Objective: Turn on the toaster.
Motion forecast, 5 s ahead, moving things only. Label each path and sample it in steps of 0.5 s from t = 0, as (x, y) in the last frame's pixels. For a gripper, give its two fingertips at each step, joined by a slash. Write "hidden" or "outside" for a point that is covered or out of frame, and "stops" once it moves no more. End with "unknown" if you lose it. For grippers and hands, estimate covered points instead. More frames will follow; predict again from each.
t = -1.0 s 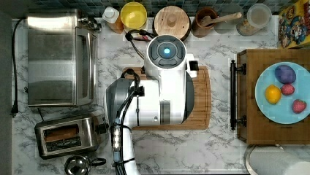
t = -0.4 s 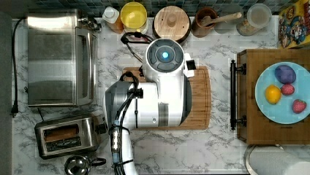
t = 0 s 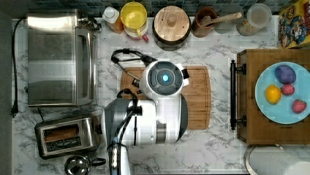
gripper: (152, 90)/(148, 88) (129, 100)/(124, 99) (107, 117)/(103, 117) (109, 128)/(105, 128) (111, 124)/(107, 125) (110, 125)/(106, 126) (108, 124)/(104, 125) (106, 126)/(102, 127) (108, 124)/(105, 125) (109, 121)/(105, 121) (108, 120)/(104, 121)

